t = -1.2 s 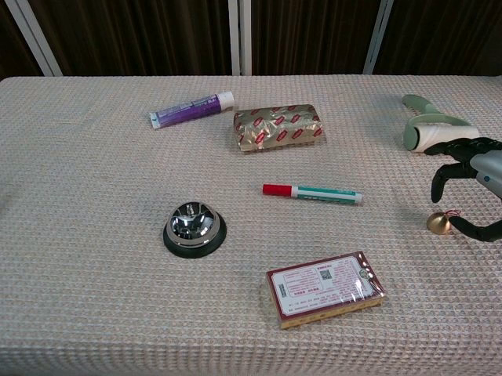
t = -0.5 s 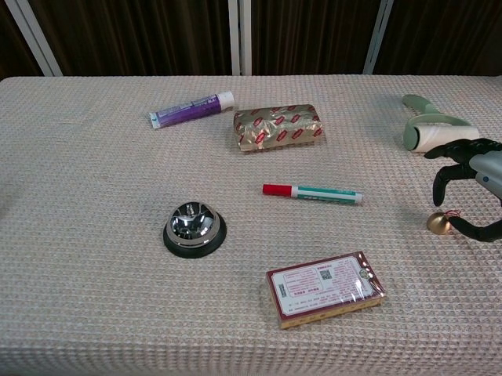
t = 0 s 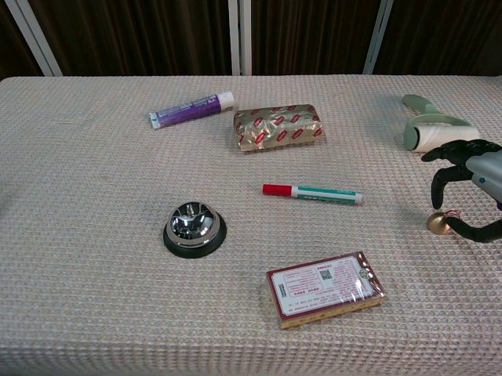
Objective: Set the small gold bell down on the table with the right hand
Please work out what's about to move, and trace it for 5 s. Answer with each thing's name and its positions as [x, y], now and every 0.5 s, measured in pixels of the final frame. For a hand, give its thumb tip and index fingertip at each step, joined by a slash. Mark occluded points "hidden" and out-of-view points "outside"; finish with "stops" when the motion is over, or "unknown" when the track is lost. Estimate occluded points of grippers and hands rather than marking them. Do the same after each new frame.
small gold bell with red string: [439, 223] [439, 223] [439, 223] [438, 221] [437, 218] [409, 176] [460, 159] [450, 190] [444, 209] [439, 213] [438, 213]
right robot hand: [447, 219]/[437, 208] [447, 218]/[440, 210] [447, 216]/[442, 210] [446, 213]/[443, 208] [446, 209]/[444, 205] [424, 167]/[422, 163] [468, 153]/[465, 149] [463, 182]/[460, 178] [455, 201]/[452, 198] [458, 212]/[439, 177] [464, 222]/[426, 143]

